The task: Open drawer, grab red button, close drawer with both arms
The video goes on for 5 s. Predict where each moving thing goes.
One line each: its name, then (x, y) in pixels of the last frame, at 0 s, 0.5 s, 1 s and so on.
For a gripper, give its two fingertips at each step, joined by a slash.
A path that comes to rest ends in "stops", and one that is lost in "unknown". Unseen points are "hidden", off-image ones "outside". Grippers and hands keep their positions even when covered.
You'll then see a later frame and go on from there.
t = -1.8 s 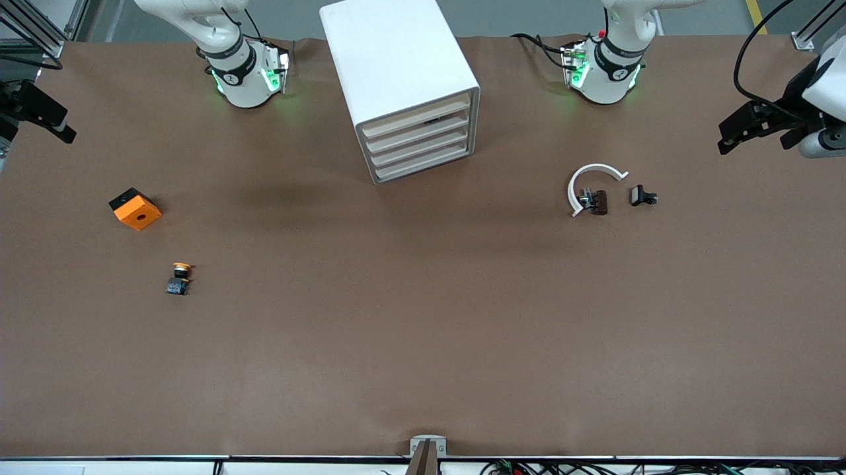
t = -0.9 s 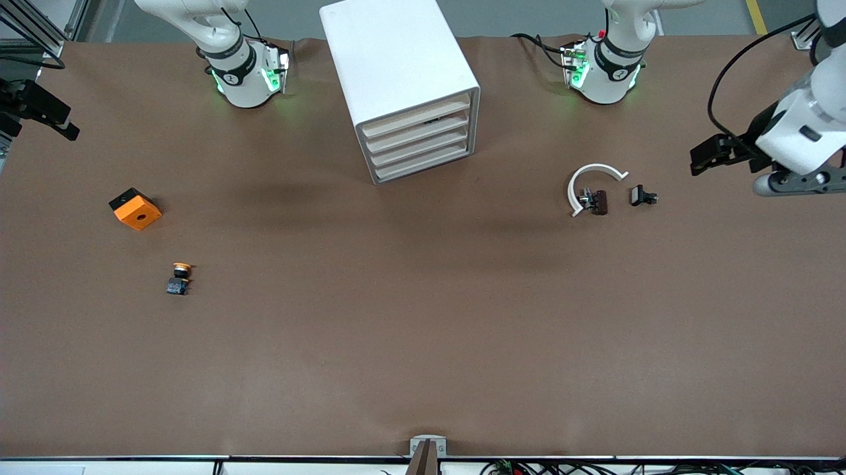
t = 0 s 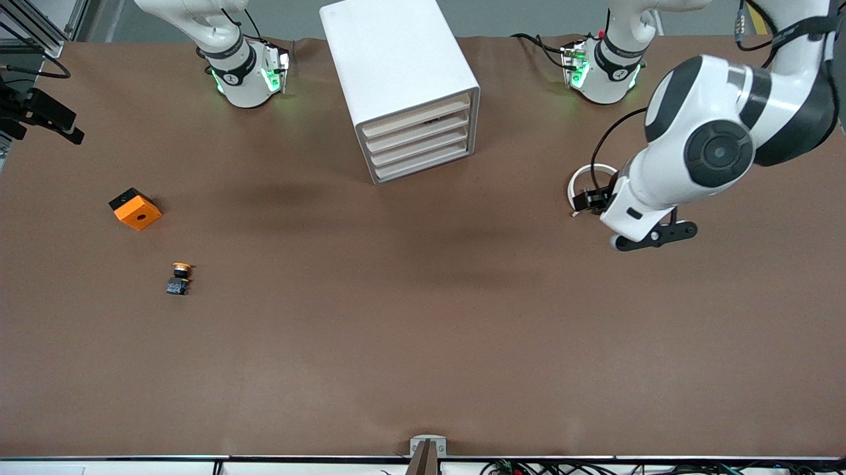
white drawer: (416, 129) (416, 129) (416, 129) (416, 129) (416, 129) (416, 129) (416, 129) (418, 131) (421, 137) (427, 146) (431, 158)
red push button: hidden hidden hidden hidden hidden hidden hidden hidden (447, 127) (454, 144) (460, 164)
robot's left gripper: (584, 205)/(630, 195) (544, 222)/(578, 199) (491, 227)/(510, 193) (476, 224)/(471, 189) (439, 196)/(432, 165) (423, 173)/(420, 142) (417, 148)/(416, 122) (415, 135)/(415, 129) (423, 149)/(423, 145) (432, 168)/(431, 163) (446, 200)/(445, 187)
robot's right gripper: (26, 135)/(80, 140) (22, 136)/(77, 141) (19, 138)/(74, 143) (19, 138)/(74, 143) (19, 138)/(74, 143) (19, 138)/(74, 143) (19, 138)/(74, 143) (19, 138)/(74, 143) (19, 138)/(74, 143) (17, 138)/(72, 143) (36, 155)/(91, 158)

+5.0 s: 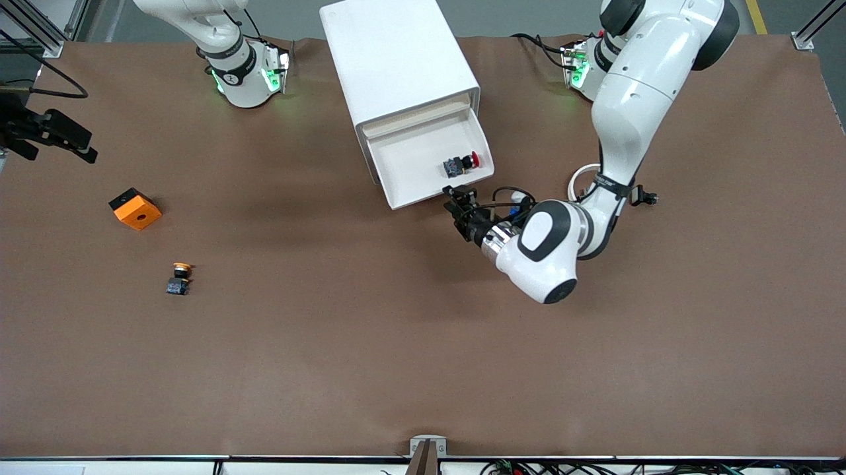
robot's left gripper: (447, 202)/(445, 188) (476, 240)/(473, 206) (518, 259)/(519, 218) (572, 273)/(588, 232) (609, 269)/(643, 240) (629, 264)/(670, 242) (626, 260)/(668, 240) (617, 257)/(659, 238) (609, 256)/(650, 238) (594, 257)/(634, 238) (577, 260)/(617, 243)
robot's right gripper: (38, 155)/(93, 158) (134, 144)/(180, 162) (250, 137)/(288, 163) (343, 125)/(373, 155) (396, 135)/(417, 168) (425, 152)/(444, 184) (441, 154)/(461, 184) (445, 156)/(462, 183) (447, 155)/(464, 180) (451, 161)/(460, 174) (451, 166)/(461, 179)

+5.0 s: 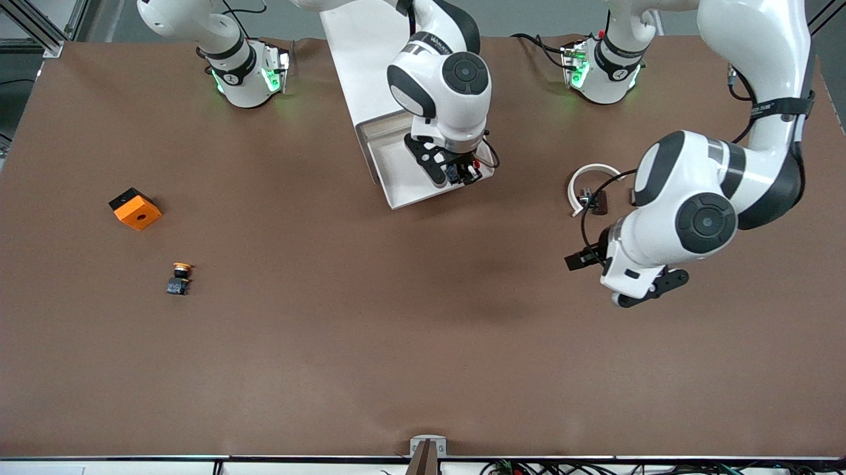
white drawer: (431, 158) (431, 158) (431, 158) (431, 158) (424, 142) (418, 131) stops
red push button: (463, 169) (434, 194) (345, 214) (260, 253) (219, 272) (214, 275) (219, 278) (224, 279) stops
robot's left gripper: (575, 260)/(615, 243) (534, 255)/(572, 241) (477, 231)/(513, 221) (450, 213)/(484, 200) (421, 182)/(453, 169) (401, 152)/(433, 139) (403, 157)/(434, 141) (442, 216)/(471, 194) (519, 266)/(551, 244) (595, 273)/(634, 258) (660, 253)/(706, 243)
robot's right gripper: (451, 167)/(461, 179) (416, 192)/(430, 203) (330, 222)/(349, 227) (239, 265)/(257, 267) (210, 283)/(226, 283) (200, 281)/(216, 282) (211, 286)/(226, 287) (213, 287)/(228, 287) (215, 283)/(230, 284) (208, 282)/(235, 283) (184, 286)/(221, 288)

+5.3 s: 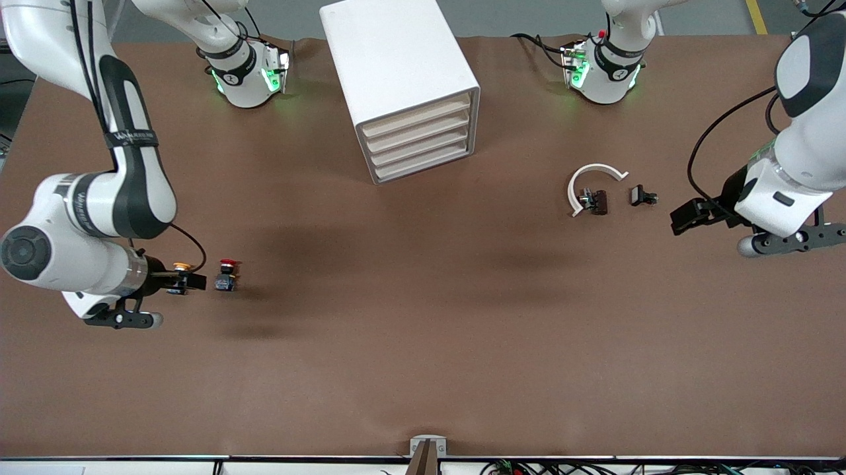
robot's left gripper: (676, 231)/(726, 223) (710, 192)/(765, 184) (712, 155)/(768, 149) (707, 151)/(763, 150) (709, 147)/(766, 146) (708, 135)/(764, 134) (704, 136)/(760, 135) (707, 139)/(763, 138) (717, 150)/(774, 148) stops
robot's right gripper: (162, 283)/(201, 285) (109, 247)/(154, 250) (75, 222)/(124, 226) (72, 214)/(122, 218) (45, 192)/(98, 197) (25, 178)/(81, 183) (26, 161)/(80, 166) (30, 149)/(81, 154) (36, 148)/(90, 152) (30, 144)/(84, 148) (26, 142)/(81, 146)

